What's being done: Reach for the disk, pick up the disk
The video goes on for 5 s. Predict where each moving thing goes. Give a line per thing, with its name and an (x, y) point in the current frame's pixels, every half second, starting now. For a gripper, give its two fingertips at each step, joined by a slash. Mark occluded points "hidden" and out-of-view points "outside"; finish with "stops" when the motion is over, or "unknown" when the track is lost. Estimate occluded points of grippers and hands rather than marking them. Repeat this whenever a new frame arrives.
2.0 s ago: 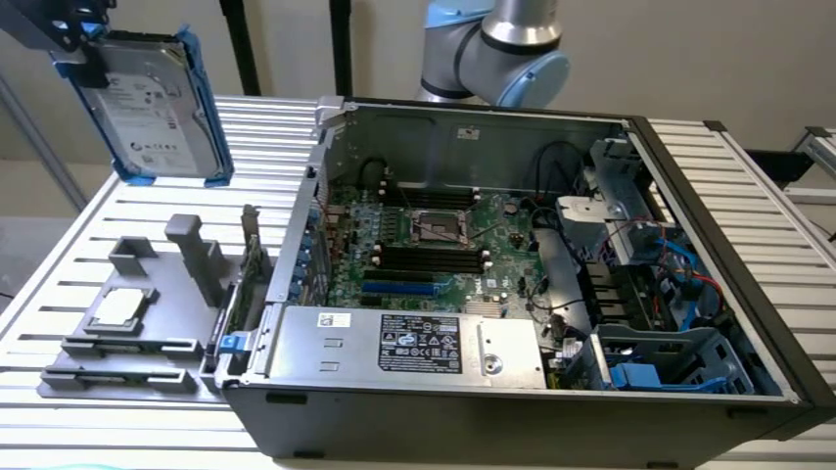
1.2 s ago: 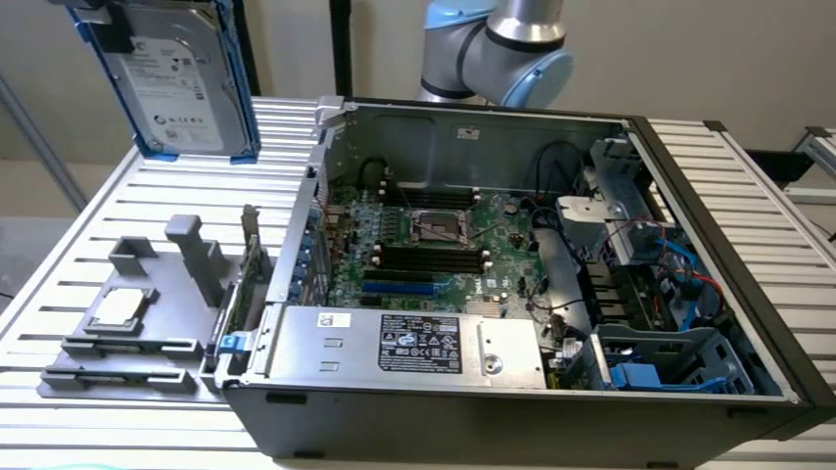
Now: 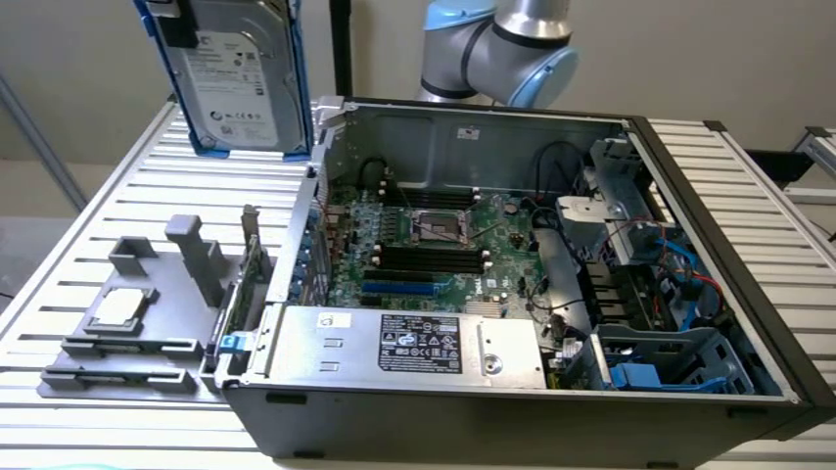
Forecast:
hard disk in blue caddy: (234, 76) (259, 78) (286, 82) (314, 86) (343, 91) (371, 96) (400, 101) (430, 106) (461, 111) (493, 118) (524, 126)
gripper: (213, 35)/(206, 51) (242, 38)/(236, 54) (270, 42)/(266, 58) (299, 47)/(296, 63) (329, 52)/(327, 69) (359, 57)/(358, 75) (389, 63)/(390, 81) (420, 69)/(422, 87) (452, 75)/(455, 94) (484, 81)/(489, 100) (516, 88)/(523, 107)

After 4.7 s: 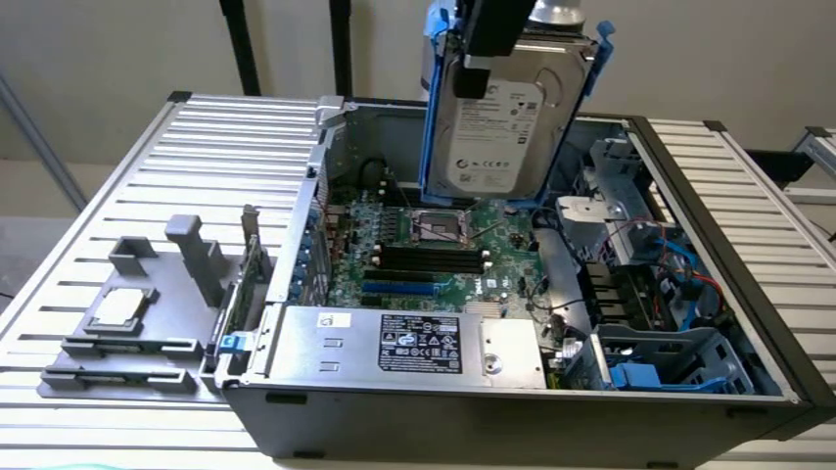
hard disk in blue caddy: (506, 121) (537, 129) (566, 137) (593, 146) (620, 155) (647, 164) (671, 178) (696, 192) (721, 206) (735, 214) (750, 221)
gripper: (496, 84)/(502, 103) (529, 91)/(537, 110) (563, 99)/(572, 119) (593, 109)/(604, 130) (618, 121)/(630, 143) (644, 134)/(658, 157) (671, 147)/(687, 172) (701, 161)/(718, 188) (733, 176)/(753, 204) (770, 189)/(792, 218) (786, 194)/(810, 223)

